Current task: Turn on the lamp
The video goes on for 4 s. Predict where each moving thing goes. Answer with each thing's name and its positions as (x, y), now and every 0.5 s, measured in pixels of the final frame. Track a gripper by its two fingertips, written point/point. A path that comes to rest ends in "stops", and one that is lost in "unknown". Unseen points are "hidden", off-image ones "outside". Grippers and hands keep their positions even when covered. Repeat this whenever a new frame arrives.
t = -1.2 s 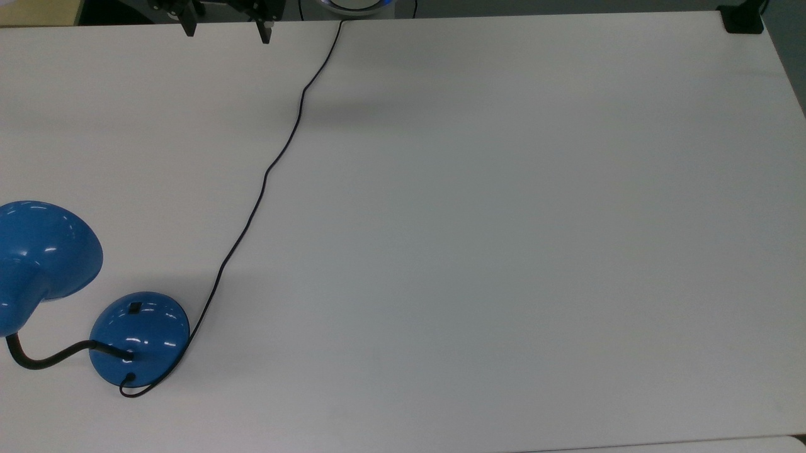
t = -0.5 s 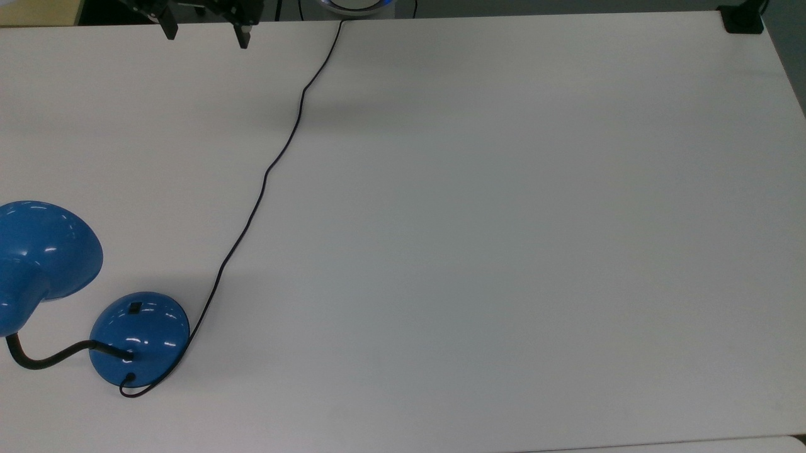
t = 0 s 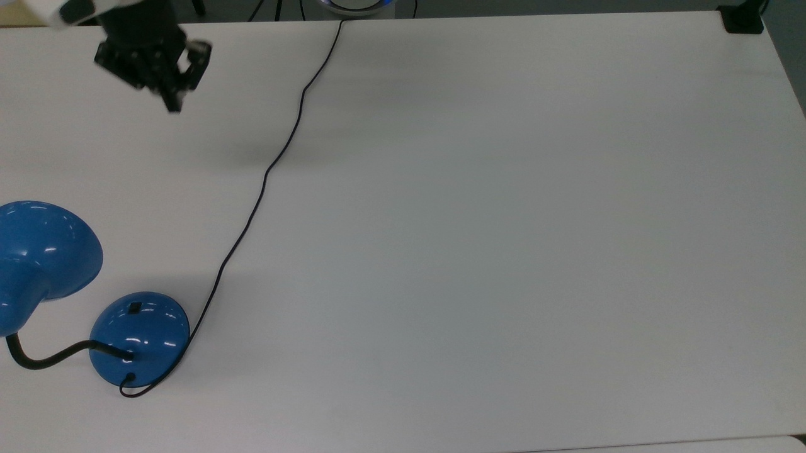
gripper: (174, 107)/(182, 107) (133, 230)/(134, 231) (123, 295)/(124, 295) (128, 306)/(128, 306) (133, 309)/(133, 309) (132, 312)/(133, 313) (122, 304)/(123, 304) (180, 188)/(181, 188) (217, 63)/(252, 65)

